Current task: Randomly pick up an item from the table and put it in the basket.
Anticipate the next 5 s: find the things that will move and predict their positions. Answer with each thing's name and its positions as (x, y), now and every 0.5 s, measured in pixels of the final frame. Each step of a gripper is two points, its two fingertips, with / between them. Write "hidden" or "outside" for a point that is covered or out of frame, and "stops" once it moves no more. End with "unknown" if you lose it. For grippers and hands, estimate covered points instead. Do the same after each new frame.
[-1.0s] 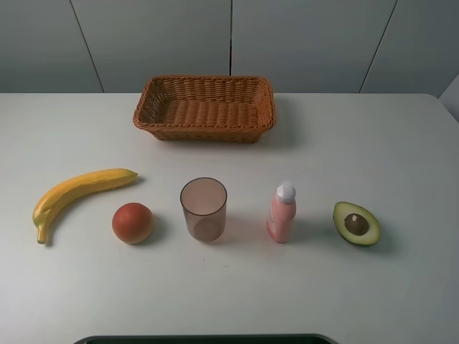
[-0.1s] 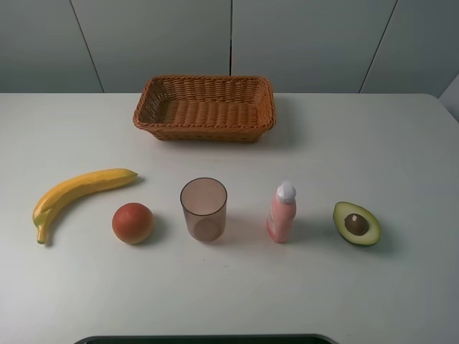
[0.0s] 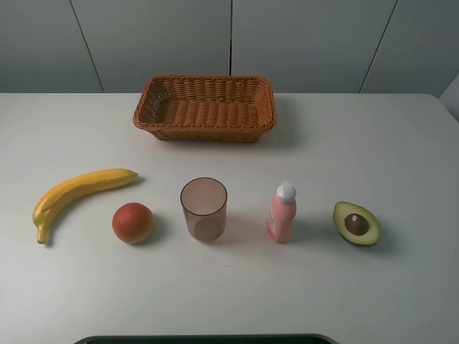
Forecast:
avocado half: (356, 224) (356, 224) (356, 224) (356, 224) (356, 224) (356, 224) (356, 224) (356, 224) (356, 190) (358, 82) (290, 30)
black robot gripper: outside outside outside outside outside (350, 191)/(401, 179) (339, 212)/(388, 199) (331, 231)/(380, 217) (334, 200)/(375, 189) (332, 87)/(378, 77) (270, 34)/(310, 26)

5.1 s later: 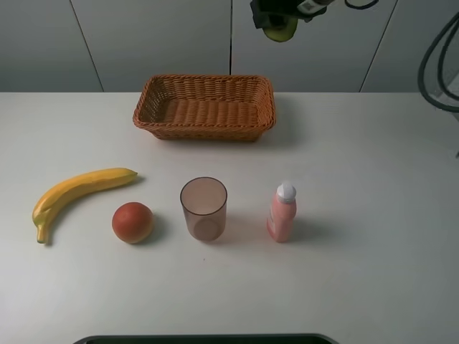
avocado half: (278, 23) (249, 92) (238, 103) (229, 113) stops
black robot gripper: (258, 27)/(297, 19) (233, 96)/(263, 89) (228, 102)/(262, 92) (235, 81)/(275, 66) (252, 45)/(295, 26) outside outside outside outside outside outside

